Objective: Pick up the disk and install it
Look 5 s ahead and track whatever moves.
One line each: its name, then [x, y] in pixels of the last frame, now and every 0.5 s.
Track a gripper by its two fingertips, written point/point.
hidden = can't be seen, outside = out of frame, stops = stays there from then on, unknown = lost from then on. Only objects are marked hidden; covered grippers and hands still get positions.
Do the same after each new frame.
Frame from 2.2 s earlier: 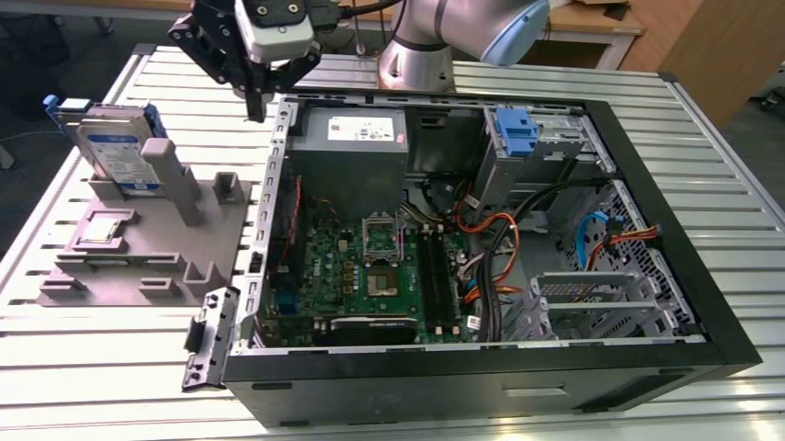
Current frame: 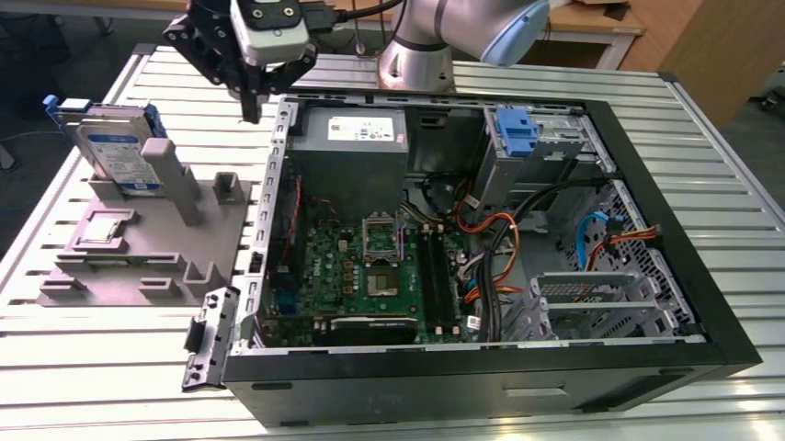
gripper: [255, 118]/[255, 118] [254, 118]/[254, 118] [253, 118]/[253, 118] [252, 118]/[252, 118] [251, 118]/[251, 118] [250, 119]/[250, 119] [249, 119]/[249, 119] [245, 119]/[245, 119] [236, 119]/[236, 119] [239, 120]/[239, 120] [232, 120]/[232, 120]

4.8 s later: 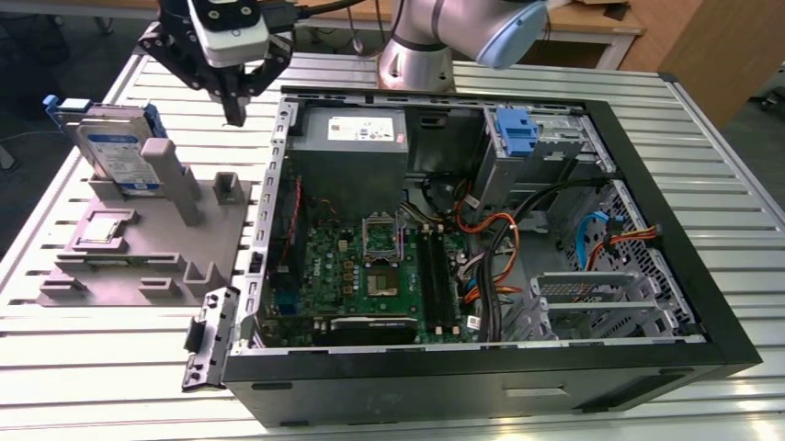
gripper: [239, 121]/[239, 121] [220, 119]/[220, 119] [201, 118]/[201, 118] [194, 117]/[194, 117] [188, 114]/[188, 114] [178, 111]/[178, 111] [164, 110]/[164, 110] [159, 106]/[158, 106] [155, 102]/[154, 102] [151, 100]/[151, 100] [145, 97]/[145, 97]

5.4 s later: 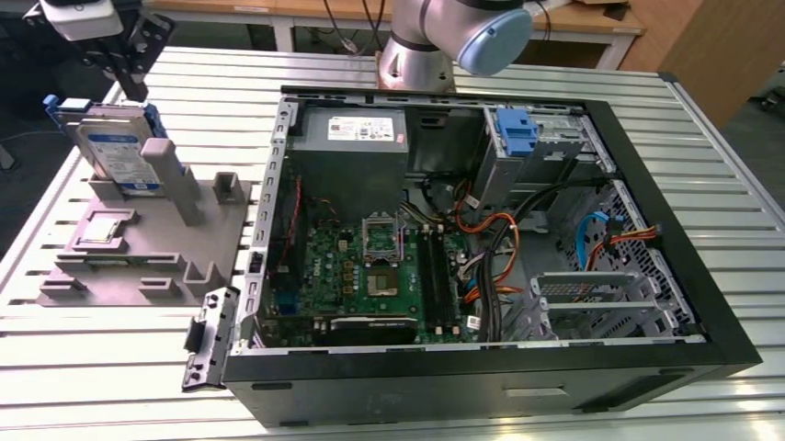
gripper: [140, 96]/[139, 96] [136, 96]/[136, 96] [136, 96]/[136, 96] [136, 96]/[136, 96] [132, 96]/[132, 96] [120, 96]/[120, 96] [106, 95]/[105, 95] [93, 94]/[93, 94] [80, 93]/[80, 93] [69, 93]/[69, 93] [64, 93]/[64, 93]

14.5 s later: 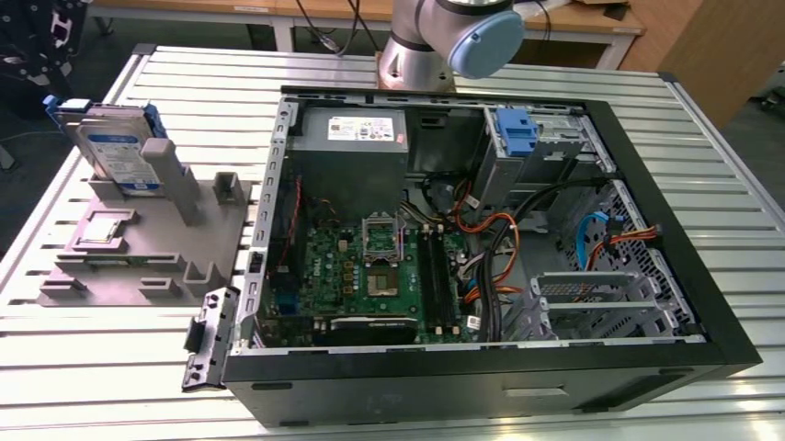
gripper: [64, 95]/[64, 96] [63, 96]/[63, 96] [64, 95]/[64, 95] [65, 93]/[65, 93] [65, 93]/[65, 94] [65, 95]/[65, 95] [68, 95]/[68, 95] [69, 94]/[67, 96] [74, 88]/[60, 101] [79, 83]/[54, 105] [81, 84]/[56, 110]

